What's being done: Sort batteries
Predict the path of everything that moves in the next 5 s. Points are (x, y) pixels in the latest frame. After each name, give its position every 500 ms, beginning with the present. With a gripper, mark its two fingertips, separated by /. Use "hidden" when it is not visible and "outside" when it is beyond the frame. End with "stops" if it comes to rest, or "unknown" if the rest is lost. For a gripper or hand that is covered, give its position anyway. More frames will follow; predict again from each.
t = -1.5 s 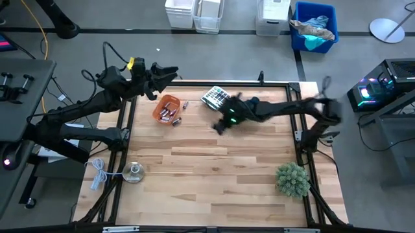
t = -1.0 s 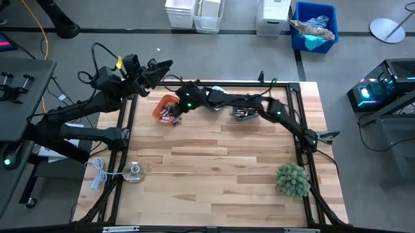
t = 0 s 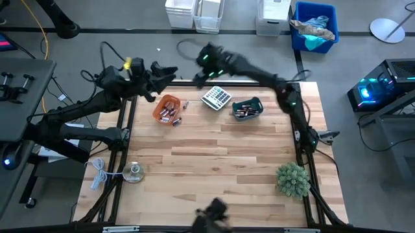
slim battery: (185, 105) (185, 105) (185, 105) (182, 100) (178, 96) hidden hidden hidden hidden hidden hidden
robot's left gripper: (177, 68)/(175, 74) (189, 87)/(195, 91) (185, 100)/(189, 103) (185, 105)/(188, 108) (201, 98)/(201, 99) (170, 108)/(171, 108) (172, 106)/(178, 110) (178, 119)/(182, 125) (177, 121)/(179, 126) (176, 125)/(179, 130) (216, 120)/(217, 121)
robot's right gripper: (192, 82)/(198, 76) (233, 57)/(241, 51) (229, 68)/(237, 61) (227, 72)/(234, 65) (233, 68)/(240, 60) (235, 68)/(242, 60) (234, 69)/(241, 61) (233, 69)/(241, 61) (233, 69)/(240, 62) (232, 70)/(240, 63) (241, 65)/(249, 59)

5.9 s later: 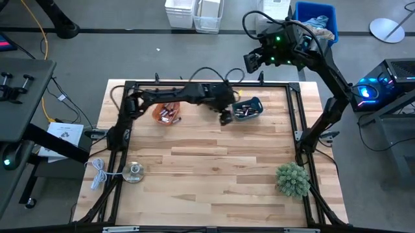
thick battery: (176, 120) hidden hidden hidden hidden hidden hidden hidden (165, 106) stops
robot's left gripper: (228, 107)/(232, 115) (180, 117)/(183, 125) (175, 113)/(177, 121) (176, 120)/(178, 126) (181, 125)/(181, 126) (171, 93)/(172, 94) (168, 102)/(170, 103) (170, 98)/(175, 99) (174, 76)/(176, 78) stops
robot's right gripper: (245, 57)/(254, 52) (245, 59)/(254, 53) (234, 68)/(243, 61) (232, 69)/(241, 63) (233, 70)/(241, 63) (237, 74)/(245, 67) (254, 79)/(263, 70) (258, 85)/(267, 76) (247, 156)/(251, 148) (270, 181)/(273, 172) (276, 190)/(278, 180)

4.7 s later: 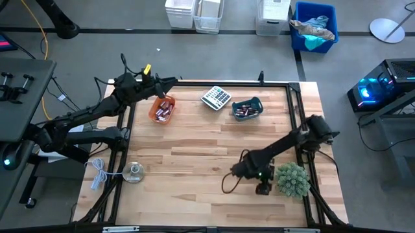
robot's left gripper: (175, 78)/(177, 80) (175, 79)/(178, 81) (175, 79)/(178, 81) (172, 70)/(173, 73) (175, 78)/(176, 81) (181, 92)/(179, 97) (168, 103)/(168, 104) (168, 112)/(168, 112) (163, 110)/(163, 110) (164, 111)/(164, 111) (153, 109)/(153, 109)
robot's right gripper: (270, 189)/(272, 180) (277, 192)/(279, 182) (280, 196)/(282, 187) (267, 181)/(267, 180) (245, 108)/(246, 107) (248, 106)/(252, 105) (255, 93)/(261, 90) (277, 96)/(277, 96) (261, 117)/(261, 117) (256, 129)/(256, 129) (255, 143)/(255, 143)

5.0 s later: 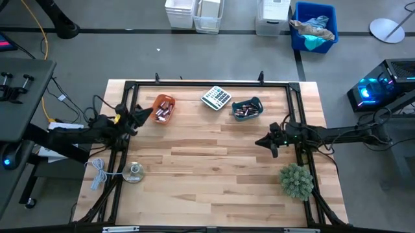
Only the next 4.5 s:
robot's left gripper: (153, 109)/(153, 109) (162, 119)/(162, 119) (162, 122)/(162, 122) (162, 123)/(162, 123) (163, 137)/(163, 137) stops
robot's right gripper: (255, 143)/(255, 143) (256, 142)/(256, 142) (263, 132)/(263, 132) (260, 135)/(260, 135) stops

